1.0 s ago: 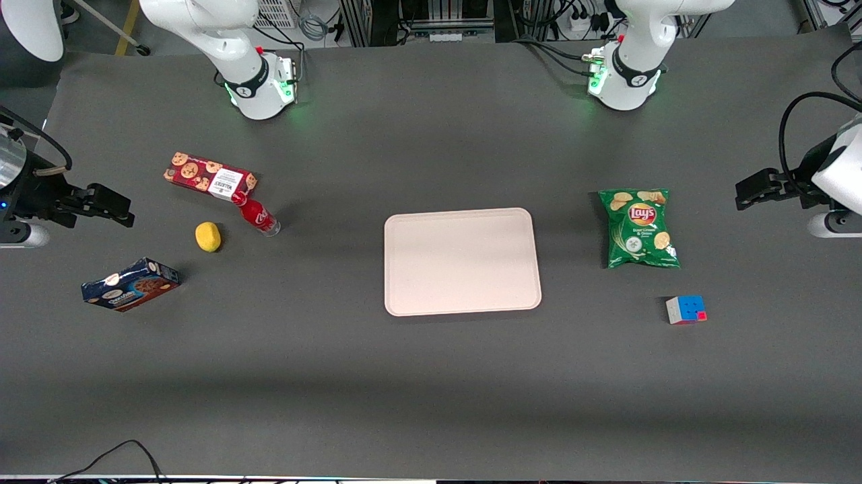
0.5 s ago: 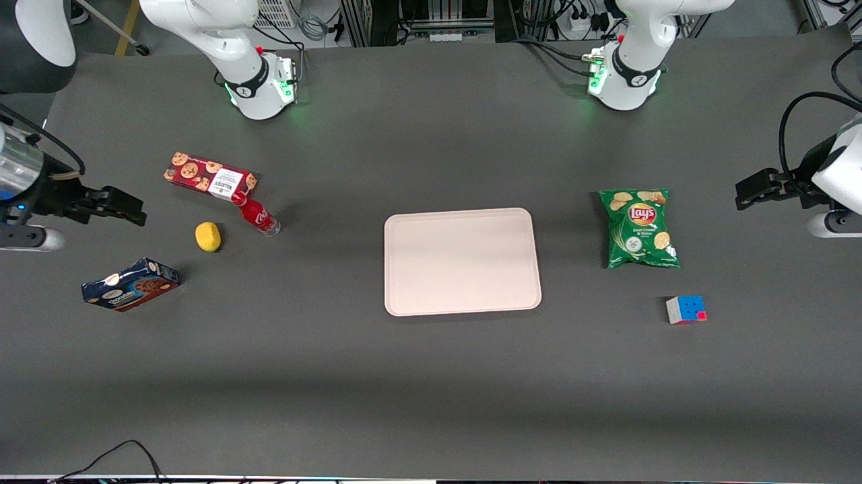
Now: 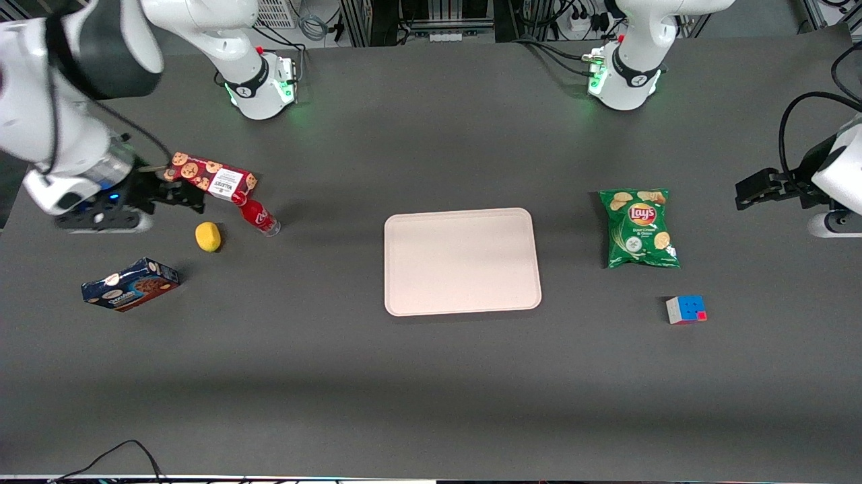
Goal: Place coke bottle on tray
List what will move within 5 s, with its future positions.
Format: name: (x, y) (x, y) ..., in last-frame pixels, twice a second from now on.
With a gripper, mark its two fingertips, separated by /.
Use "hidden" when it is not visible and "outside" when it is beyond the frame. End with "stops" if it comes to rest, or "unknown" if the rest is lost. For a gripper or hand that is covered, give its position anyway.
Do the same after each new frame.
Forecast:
red coke bottle: (259, 215) (259, 215) (259, 215) (259, 215) (259, 215) (258, 215) (255, 217) (258, 204) (308, 194) (390, 214) (410, 241)
gripper: (155, 211)/(201, 210) (195, 193)/(235, 192) (213, 192)/(250, 188) (222, 199)/(257, 196) (231, 202)/(256, 199) (238, 202)/(250, 201) (232, 202)/(244, 201) (235, 187)/(250, 185) (288, 170)/(305, 169) (388, 190)/(404, 190) (402, 224)/(416, 224)

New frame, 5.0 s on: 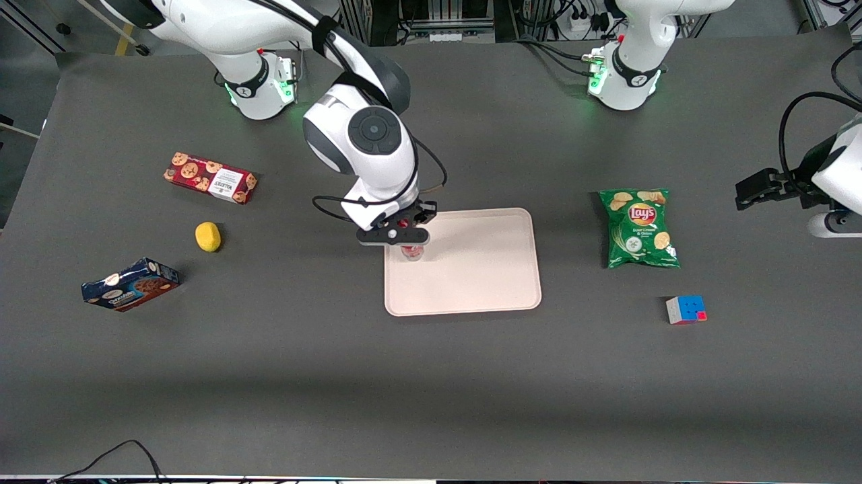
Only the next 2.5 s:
gripper: (401, 225)/(416, 225) (396, 236)/(409, 237) (398, 241)/(411, 242) (392, 241)/(419, 244) (336, 248)/(379, 252) (182, 228)/(233, 223)

